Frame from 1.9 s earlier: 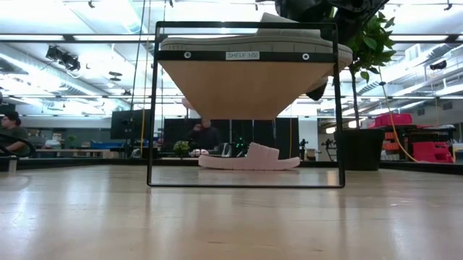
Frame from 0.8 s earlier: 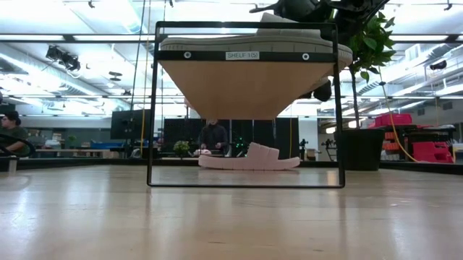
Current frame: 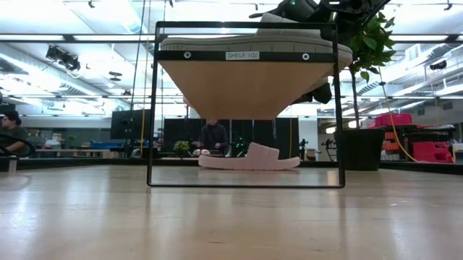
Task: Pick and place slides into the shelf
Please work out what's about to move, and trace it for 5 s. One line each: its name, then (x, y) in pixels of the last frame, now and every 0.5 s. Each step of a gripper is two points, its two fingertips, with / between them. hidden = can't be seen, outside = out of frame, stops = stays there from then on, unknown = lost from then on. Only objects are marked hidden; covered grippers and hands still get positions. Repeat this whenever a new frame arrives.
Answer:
robot's left gripper: outside outside (168, 23)/(168, 22) (161, 86)/(161, 85) (162, 116)/(163, 116) (161, 114)/(162, 113) (165, 133)/(166, 130) (179, 128)/(178, 128) (184, 125)/(183, 125) stops
robot's right gripper: (261, 93)/(282, 104) (271, 85)/(292, 96) (302, 58)/(324, 68) (332, 45)/(350, 54) (339, 50)/(356, 57) (338, 50)/(357, 58) (338, 50)/(356, 58) (338, 50)/(356, 58) (338, 50)/(356, 58) (338, 50)/(356, 58) (350, 93)/(372, 102)

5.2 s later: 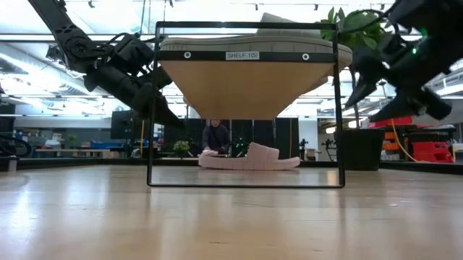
robot's right gripper: (345, 105)/(368, 120) (333, 123)/(354, 142) (315, 133)/(334, 151) (301, 145)/(319, 164) (292, 150)/(309, 167) (289, 154)/(306, 170) (288, 156)/(305, 171) (288, 158)/(304, 170) (292, 160)/(302, 168) (289, 159)/(300, 168) (286, 161)/(299, 171)

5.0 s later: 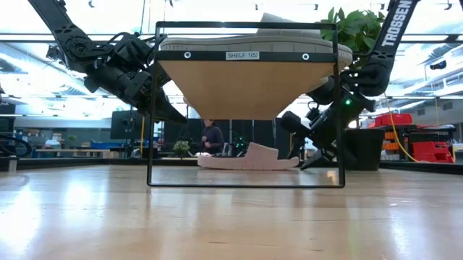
pink slide sandal: (249, 160) (250, 158) (262, 159) (287, 158) (301, 151) (323, 139) (350, 122) (358, 111) (351, 86) (344, 64) (343, 58)
robot's left gripper: (184, 120)/(184, 119) (184, 120)/(184, 119) (182, 123)/(181, 122) (182, 123)/(181, 122) (182, 123)/(181, 122) (180, 125)/(180, 124) (179, 126)/(179, 126) (180, 123)/(179, 122) (181, 93)/(180, 92) (179, 87)/(178, 86) (178, 89)/(177, 88)
robot's right gripper: (286, 161)/(299, 171) (292, 169)/(295, 170) (307, 170)/(309, 170) (332, 158)/(334, 159) (337, 139)/(339, 140) (368, 122)/(370, 122) (390, 92)/(391, 92) (385, 65)/(386, 65) (372, 42)/(373, 42) (364, 20)/(365, 19) (363, 17)/(364, 17)

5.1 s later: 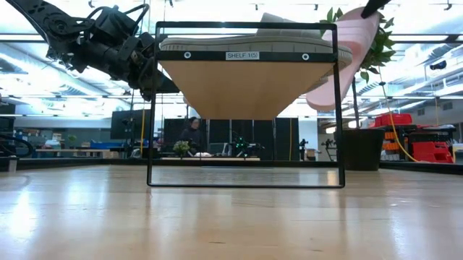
pink slide sandal: (344, 58) (339, 52) (317, 23) (289, 9) (262, 5) (239, 6) (234, 10) (235, 11) (232, 11) (228, 11) (224, 11)
robot's left gripper: (178, 89)/(177, 88) (178, 89)/(177, 88) (180, 83)/(180, 82) (193, 2)/outside outside outside outside outside outside outside outside
robot's right gripper: (363, 17)/(363, 16) (355, 8)/(356, 7) outside outside outside outside outside outside outside stops

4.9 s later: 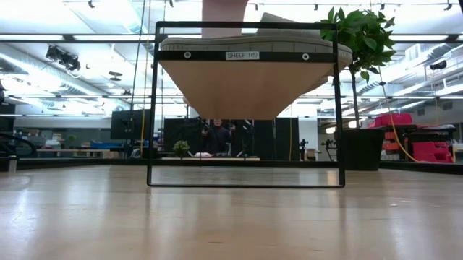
pink slide sandal: (224, 11) (227, 11) (228, 11) (233, 14) (226, 17) (225, 19) (218, 15) (221, 10) (232, 12) (222, 17) (216, 19)
robot's left gripper: outside outside outside outside outside outside outside outside outside (183, 21)/(183, 17) (173, 23)/(173, 19)
robot's right gripper: outside outside outside outside outside outside outside outside outside outside (307, 10)/outside

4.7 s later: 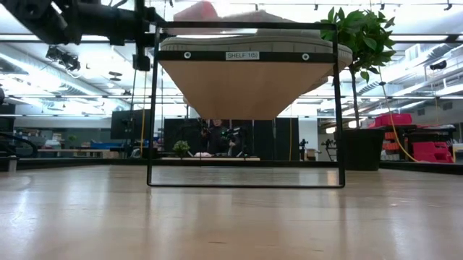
pink slide sandal: (218, 19) (215, 19) (215, 19) (219, 22) (223, 25) (229, 21) (233, 18) (231, 19) (230, 21) (232, 24) (239, 36)
robot's left gripper: (176, 31)/(176, 27) (173, 22)/(173, 17) (173, 19)/(173, 15) (178, 28)/(178, 24) (182, 31)/(182, 27) (186, 24)/(186, 19) (189, 20)/(189, 16) (189, 20)/(189, 15) (189, 15)/(191, 4) (182, 9)/outside (168, 5)/(175, 2)
robot's right gripper: outside (307, 7)/(317, 1) (335, 8)/(345, 13) (324, 8)/(327, 21) outside/(299, 18) (286, 16)/(287, 38) (273, 11)/(274, 31) (274, 23)/(274, 29) (276, 33)/(276, 39) (277, 37)/(278, 42) (277, 30)/(279, 35)

